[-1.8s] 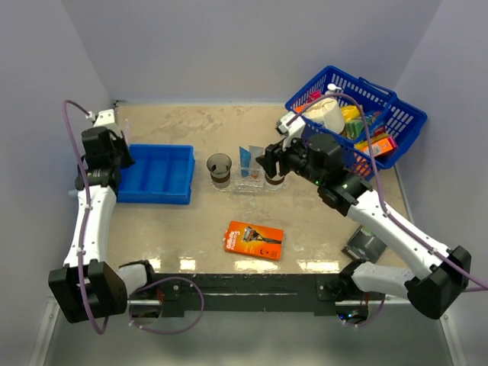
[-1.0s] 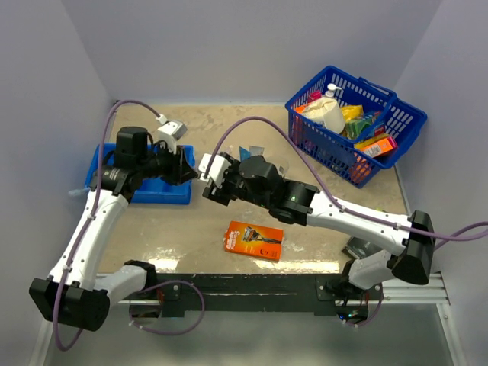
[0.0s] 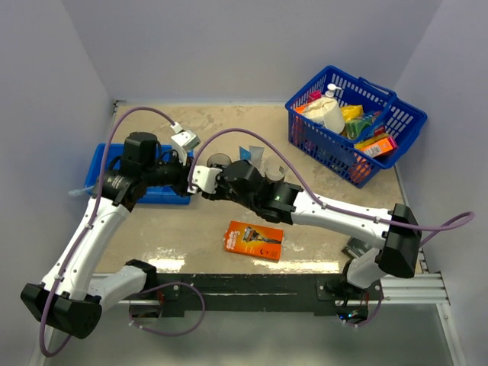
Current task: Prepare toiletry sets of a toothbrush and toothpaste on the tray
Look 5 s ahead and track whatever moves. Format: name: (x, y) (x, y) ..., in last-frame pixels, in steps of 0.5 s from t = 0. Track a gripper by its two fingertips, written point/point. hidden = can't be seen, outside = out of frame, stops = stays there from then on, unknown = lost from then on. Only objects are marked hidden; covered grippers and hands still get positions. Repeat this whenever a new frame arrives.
robot's left gripper: (206, 183)/(209, 186) (203, 178)/(212, 186) (190, 160)/(208, 181) (209, 168)/(218, 194) (232, 169)/(234, 194) (239, 190)/(238, 198) (239, 193)/(239, 196) (230, 181)/(232, 183) stops
robot's right gripper: (215, 182)/(218, 170) (215, 177)/(216, 174) (219, 179)/(220, 176) (232, 165)/(234, 163) (225, 179)/(227, 176) (224, 184)/(225, 179) (223, 189)/(229, 169) (236, 157)/(254, 142) (231, 157)/(247, 147) (232, 156)/(242, 149) (233, 155)/(241, 150)

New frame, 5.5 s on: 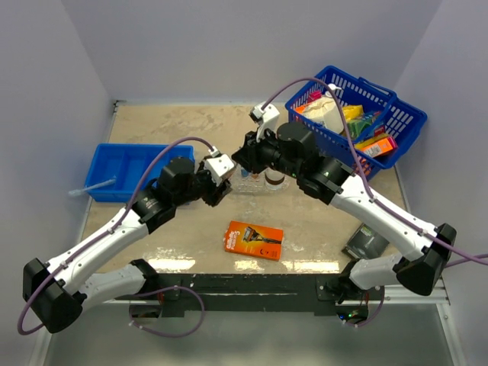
robot's left gripper: (223, 175)/(232, 189) (204, 156)/(224, 176) (178, 151)/(205, 162) (167, 151)/(195, 159) stops
robot's right gripper: (235, 154)/(237, 153) (257, 157)/(260, 155) (271, 158)/(274, 157) (270, 155)/(273, 154) (267, 159)/(270, 157) (265, 162)/(268, 160) (262, 163)/(265, 162) stops

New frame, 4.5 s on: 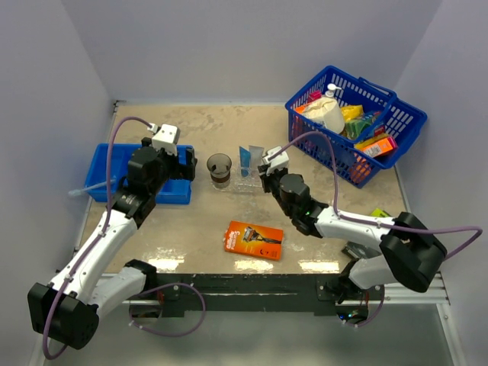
robot's left gripper: (168, 152)/(196, 159) (169, 152)/(196, 159) (170, 152)/(197, 159) (171, 152)/(198, 160) (172, 153)/(198, 161) (145, 152)/(172, 152) (84, 174)/(108, 157) (74, 198)/(90, 177) (73, 208)/(83, 190) (74, 210)/(83, 194) (71, 203)/(78, 189)
robot's right gripper: (260, 165)/(263, 164) (261, 165)/(264, 164) (259, 169)/(267, 166) (256, 172)/(273, 165) (255, 166)/(279, 157) (275, 149)/(299, 144) (278, 152)/(300, 147) (280, 153)/(302, 148) (281, 153)/(303, 148) (280, 155)/(301, 150) (278, 156)/(299, 151)

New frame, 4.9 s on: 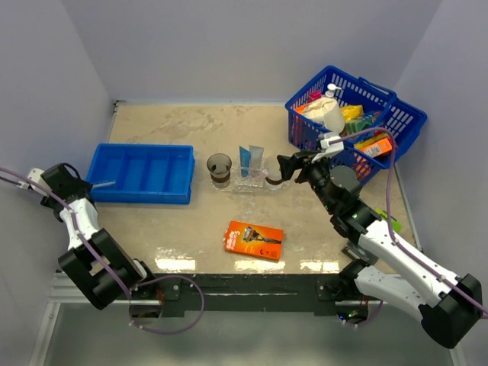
light blue toothbrush: (91, 188) (91, 188) (91, 186) (91, 182) (95, 170) (99, 163) (118, 151) (153, 145) (188, 151) (210, 161) (215, 166)
robot's left gripper: (72, 204)/(80, 189) (72, 198)/(78, 186) (75, 194)/(79, 187) (78, 184)/(80, 180) (84, 173)/(86, 170) (94, 159)/(94, 159) (105, 149)/(105, 149) (141, 136)/(141, 136) (180, 141)/(180, 141) (204, 152)/(204, 152) (213, 156)/(213, 156)
robot's right gripper: (279, 155)/(300, 150) (277, 158)/(297, 153) (278, 159)/(298, 154) (279, 160)/(300, 155) (280, 161)/(301, 156) (288, 164)/(310, 159) (287, 163)/(309, 157) (271, 149)/(288, 140) (215, 163)/(230, 149) (203, 150)/(218, 138) (207, 150)/(221, 142)

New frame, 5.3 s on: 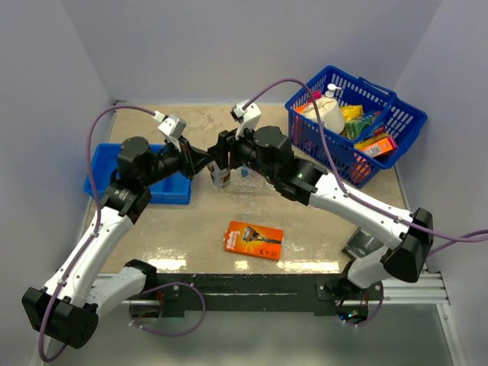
light blue toothbrush: (217, 168) (217, 170) (224, 172) (238, 169) (243, 166) hidden hidden hidden hidden hidden hidden
robot's left gripper: (214, 155)/(214, 155) (215, 155)/(215, 155) (209, 149)/(221, 158) (193, 146)/(215, 161) (170, 147)/(194, 150) (170, 146)/(195, 150) (171, 147)/(195, 150) (172, 147)/(197, 151) (174, 148)/(198, 152) stops
robot's right gripper: (209, 149)/(222, 142) (213, 148)/(221, 144) (216, 146)/(222, 143) (235, 138)/(241, 135) (238, 145)/(244, 141) (220, 157)/(225, 152) (217, 156)/(221, 151) (217, 160)/(221, 155) (218, 163)/(222, 157) (221, 166)/(224, 161) (222, 165)/(226, 160)

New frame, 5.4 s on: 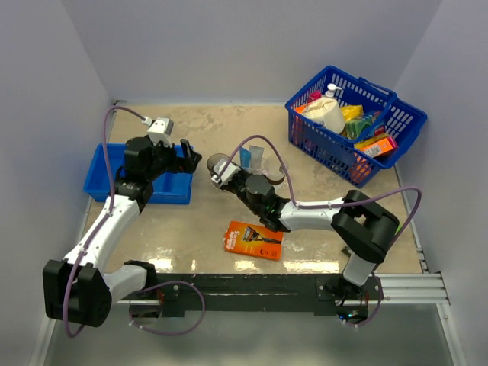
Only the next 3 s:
robot's left gripper: (177, 152)/(200, 156) (178, 152)/(201, 156) (178, 152)/(201, 156) (177, 150)/(200, 155) (172, 143)/(196, 150) (163, 137)/(190, 146) (161, 137)/(188, 146)
robot's right gripper: (222, 166)/(225, 162) (220, 168)/(229, 158) (217, 172)/(233, 155) (217, 167)/(238, 146) (257, 137)/(282, 127) (305, 134)/(333, 134) (319, 142)/(348, 144)

